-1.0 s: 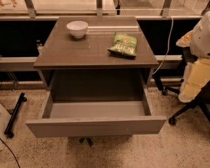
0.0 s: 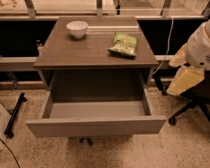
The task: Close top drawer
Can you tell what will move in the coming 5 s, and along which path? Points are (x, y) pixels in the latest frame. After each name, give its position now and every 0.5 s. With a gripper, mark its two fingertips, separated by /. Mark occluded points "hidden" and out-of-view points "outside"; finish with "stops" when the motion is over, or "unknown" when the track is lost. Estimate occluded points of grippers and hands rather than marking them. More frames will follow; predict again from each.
grey top drawer: (97, 103) (97, 103) (97, 103) (97, 103) (97, 103) (97, 102) (97, 101) (96, 99) (96, 95) (97, 89) (97, 84)
robot gripper with yellow fingers: (170, 64)/(169, 92) (162, 78)/(161, 95) (155, 93)/(153, 98) (151, 102)/(150, 106) (147, 117)/(145, 121) (145, 122)/(144, 126) (143, 127)/(142, 131) (138, 121)/(137, 124) (133, 115)/(132, 118) (132, 110)/(131, 113) (127, 99)/(125, 102)

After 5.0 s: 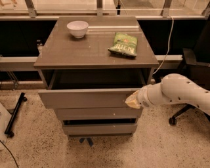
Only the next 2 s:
grey top drawer: (97, 84) (97, 84) (97, 82) (97, 81) (97, 79)
robot gripper with yellow fingers: (127, 99)/(125, 102) (121, 95)/(119, 98) (118, 92)/(115, 98) (118, 89)/(113, 100) (118, 86)/(110, 102)

